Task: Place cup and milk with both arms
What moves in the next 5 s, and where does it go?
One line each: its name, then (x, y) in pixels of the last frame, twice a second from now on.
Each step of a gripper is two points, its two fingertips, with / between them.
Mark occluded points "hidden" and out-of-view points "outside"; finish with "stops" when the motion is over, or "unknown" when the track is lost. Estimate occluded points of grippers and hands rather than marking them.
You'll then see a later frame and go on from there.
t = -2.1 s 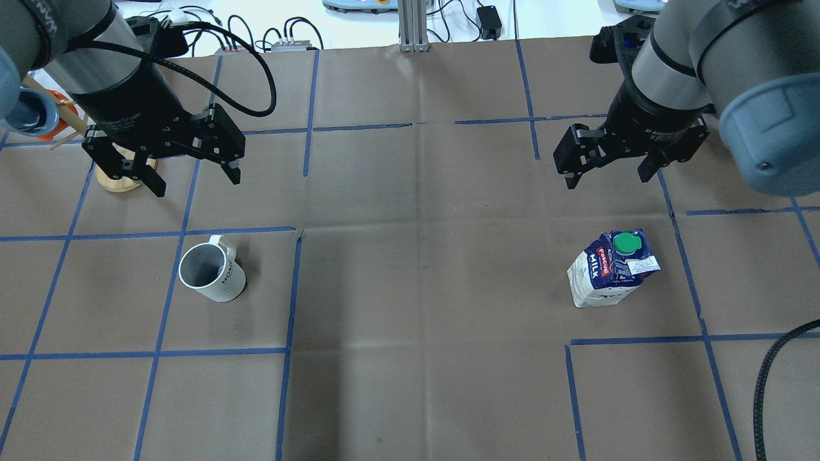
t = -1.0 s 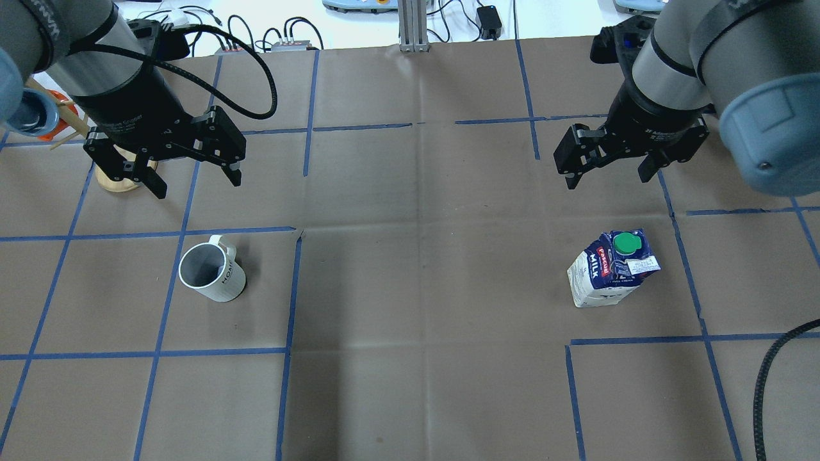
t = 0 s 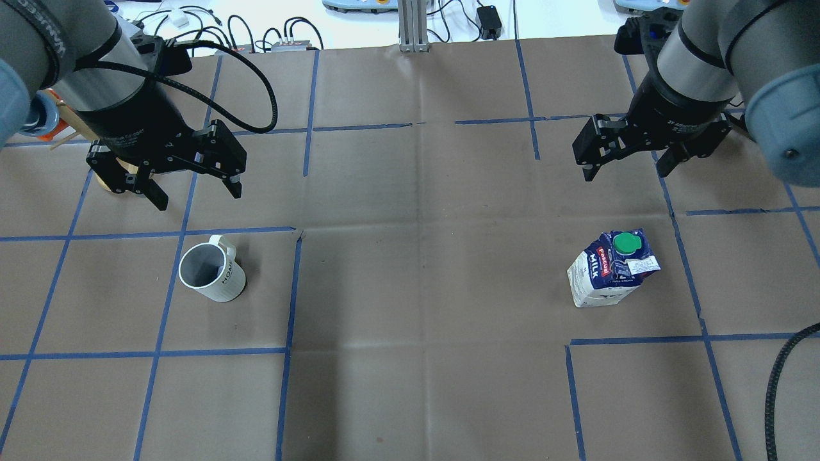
white mug: (213, 270) (213, 270) (213, 270) (213, 270) (213, 270) (215, 266) (244, 232) (297, 188) (343, 174) (383, 162) (395, 158)
robot's left gripper: (168, 206)/(235, 195) (145, 210)/(205, 211) (128, 241)/(182, 242) (150, 267)/(199, 267) (161, 270)/(205, 270) (182, 271)/(193, 271) (202, 235)/(203, 235) (286, 177)/(288, 177) (342, 164)/(344, 164) (355, 162)/(357, 162) (369, 158)/(371, 158)
robot's right gripper: (590, 174)/(658, 171) (589, 161)/(659, 161) (584, 157)/(654, 158) (578, 161)/(649, 161) (578, 163)/(648, 162) (578, 165)/(648, 164) (579, 170)/(648, 169) (578, 179)/(647, 178) (578, 195)/(646, 193) (580, 181)/(649, 179) (580, 180)/(649, 178)

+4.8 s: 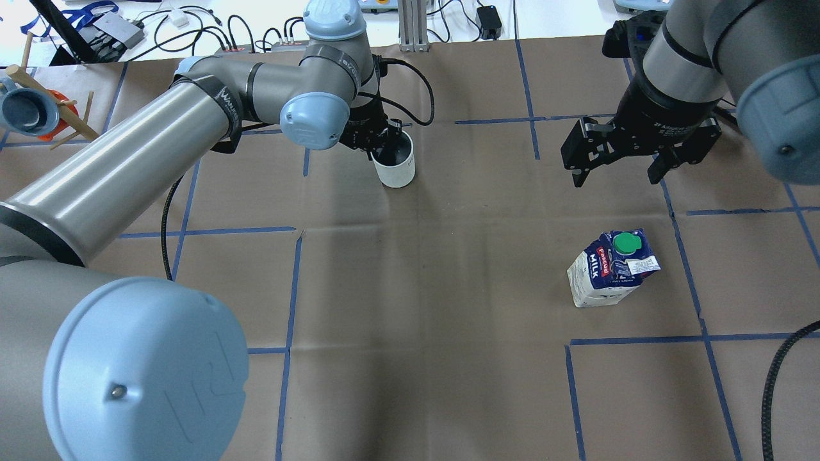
blue and white milk carton: (610, 269) (610, 269) (610, 269) (610, 269) (610, 269) (610, 269) (610, 269) (610, 269) (610, 269) (611, 256) (622, 209)
robot's left gripper: (366, 158)/(367, 158) (365, 160)/(377, 160) (338, 150)/(384, 151) (271, 147)/(328, 150) (164, 210)/(237, 208) (148, 259)/(222, 257) (151, 242)/(220, 240) (150, 206)/(218, 209) (143, 200)/(213, 203) (130, 200)/(202, 205) (126, 203)/(198, 207)
robot's right gripper: (580, 180)/(649, 178) (580, 181)/(649, 179) (588, 189)/(655, 185) (621, 204)/(687, 199) (626, 214)/(688, 209) (617, 224)/(679, 224) (603, 238)/(661, 237) (597, 243)/(653, 243) (598, 249)/(640, 249) (608, 240)/(633, 239) (621, 182)/(651, 181)

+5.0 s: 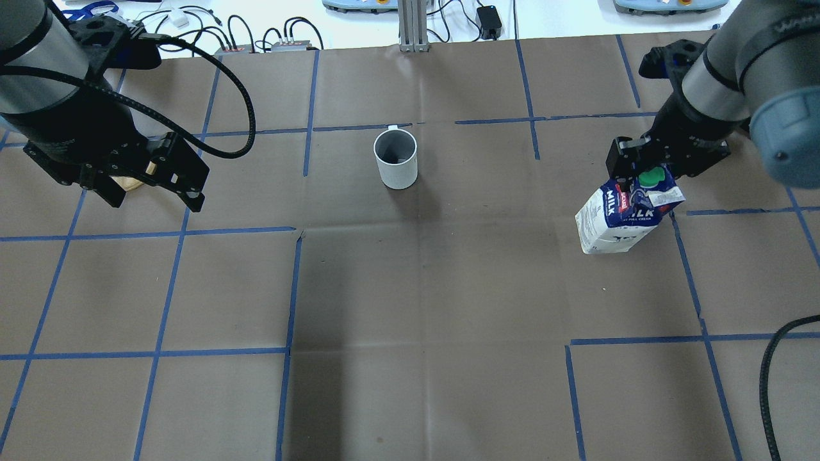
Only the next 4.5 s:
blue and white milk carton: (625, 213) (575, 164) (526, 122) (482, 97) (449, 115) (444, 130) (450, 133) stops
robot's left gripper: (126, 203)/(198, 207) (125, 204)/(198, 209) (123, 210)/(196, 214) (121, 214)/(195, 218) (121, 216)/(195, 220) stops
robot's right gripper: (621, 187)/(651, 186) (568, 134)/(597, 133) (520, 92)/(547, 91) (472, 69)/(497, 69) (441, 87)/(464, 87) (430, 108)/(454, 107) (427, 94)/(477, 92) (483, 84)/(537, 79) (539, 128)/(602, 123) (576, 178)/(646, 178)

